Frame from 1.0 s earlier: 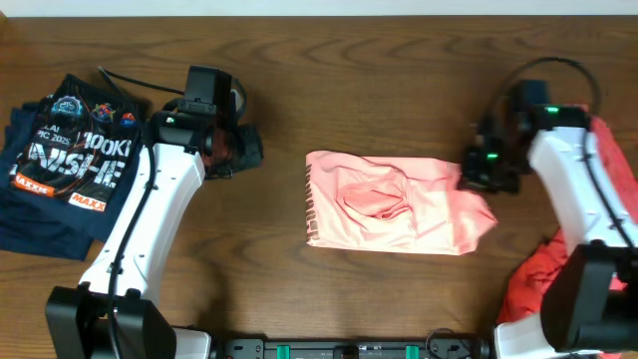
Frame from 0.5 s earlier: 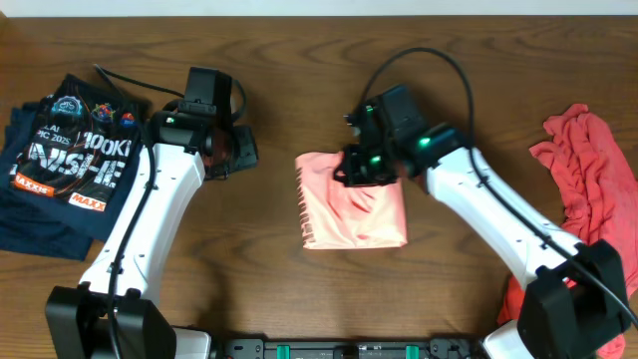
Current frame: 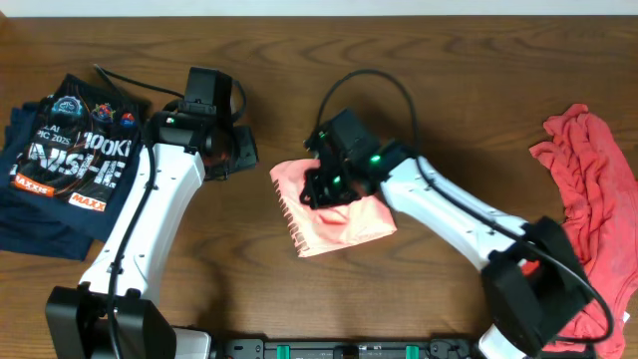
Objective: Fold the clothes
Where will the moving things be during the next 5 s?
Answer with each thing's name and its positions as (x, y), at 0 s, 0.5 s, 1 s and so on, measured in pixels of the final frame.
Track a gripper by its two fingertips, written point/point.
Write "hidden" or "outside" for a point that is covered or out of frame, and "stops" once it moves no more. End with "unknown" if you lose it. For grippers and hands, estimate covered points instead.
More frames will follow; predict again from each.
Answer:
light pink shirt: (332, 204) (334, 207) (334, 207) (334, 207) (330, 203) (326, 198) (328, 198) (292, 167) (160, 138) (92, 133) (84, 138)
robot's left gripper: (232, 159)/(249, 155) (226, 165)/(256, 158) (267, 184)/(300, 186) (297, 200)/(321, 211) (280, 166)/(285, 168) (252, 173)/(294, 176) (283, 182)/(318, 178) (280, 158)/(281, 158) (104, 95)/(105, 94) (20, 159)/(43, 131) outside/(25, 110)
robot's right gripper: (301, 200)/(303, 200) (281, 234)/(300, 222) (371, 176)/(398, 173) (382, 175)/(409, 174) (383, 175)/(409, 174) (383, 177)/(410, 176) (384, 179)/(411, 177) (384, 180)/(411, 178) (386, 179)/(413, 177) (389, 182)/(417, 181) (409, 156)/(451, 162)

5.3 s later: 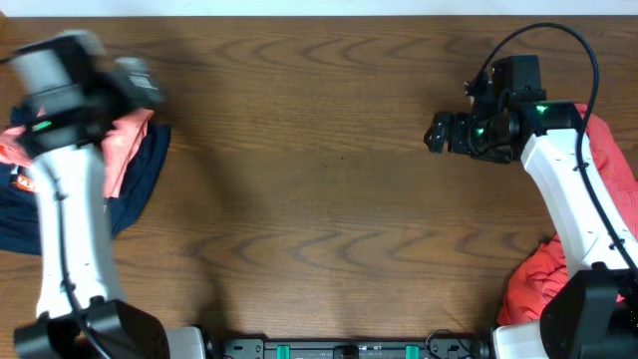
robot's left gripper: (112, 100)/(159, 79) (198, 197)/(247, 189) (187, 207)/(241, 210) (172, 236)/(230, 244) (172, 236)/(230, 244) (174, 241)/(232, 248) (174, 241)/(232, 248) (174, 241)/(232, 248) (174, 242)/(232, 249) (170, 231)/(222, 228) (172, 202)/(223, 201)
robot's right gripper: (427, 138)/(472, 146) (441, 179)/(488, 193) (469, 191)/(525, 197) (487, 255)/(544, 264) (487, 255)/(545, 264) (482, 209)/(540, 212) (468, 200)/(524, 199) stops

